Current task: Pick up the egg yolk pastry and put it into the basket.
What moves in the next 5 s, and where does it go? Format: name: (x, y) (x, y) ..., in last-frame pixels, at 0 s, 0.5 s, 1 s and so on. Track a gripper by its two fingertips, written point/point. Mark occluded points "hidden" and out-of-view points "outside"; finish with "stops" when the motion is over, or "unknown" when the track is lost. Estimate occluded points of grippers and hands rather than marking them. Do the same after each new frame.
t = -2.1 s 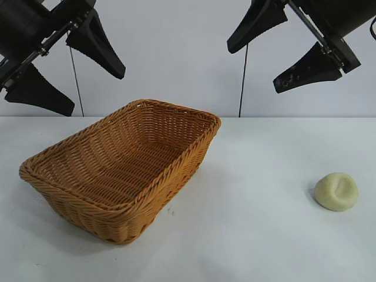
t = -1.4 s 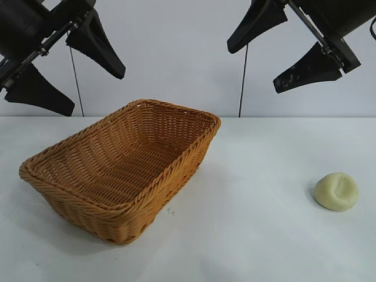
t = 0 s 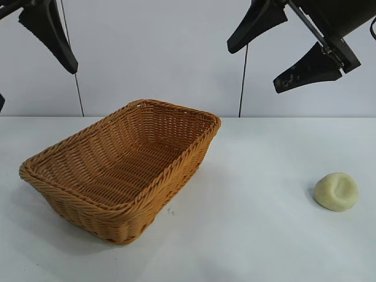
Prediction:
wicker basket: (122, 169) (122, 169) (122, 169) (122, 169) (129, 166) (145, 147) (157, 148) (170, 157) (170, 179) stops
robot's left gripper: (16, 111)/(69, 86) outside/(50, 126) (23, 203)/(70, 168) (48, 243)/(87, 209) (67, 227)/(75, 220) (69, 181)/(77, 175) (78, 160)/(87, 157) (89, 160)/(97, 158) (93, 184)/(101, 182) (77, 185)/(116, 177) (64, 114)/(102, 113)

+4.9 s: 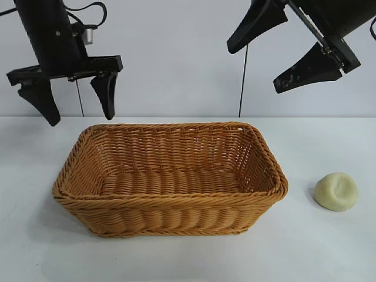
robot's left gripper: (71, 130)/(109, 125) (38, 103)/(76, 102) outside/(20, 100) outside outside stops
robot's right gripper: (236, 58)/(264, 84) (236, 59)/(265, 84) (236, 59)/(265, 85) (237, 60)/(265, 86) (237, 60)/(265, 86) (238, 62)/(266, 87) (254, 82)/(286, 100) (336, 111)/(375, 119) (325, 144)/(362, 152) (315, 193)/(350, 201) (327, 196)/(336, 197)

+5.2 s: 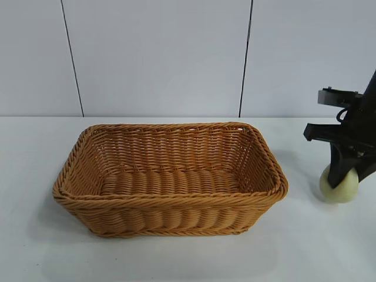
pale yellow egg yolk pastry: (339, 183) (335, 105) (273, 99) (198, 131) (169, 170) (169, 185) stops
robot's right gripper: (328, 187)/(336, 188) (331, 101)/(338, 103) (262, 101)/(269, 102) (167, 130)/(175, 130) (161, 182)/(169, 181) (153, 172)/(184, 168) (195, 105)/(225, 101) (285, 91)/(315, 91) (315, 94)/(346, 94) (365, 137)/outside outside

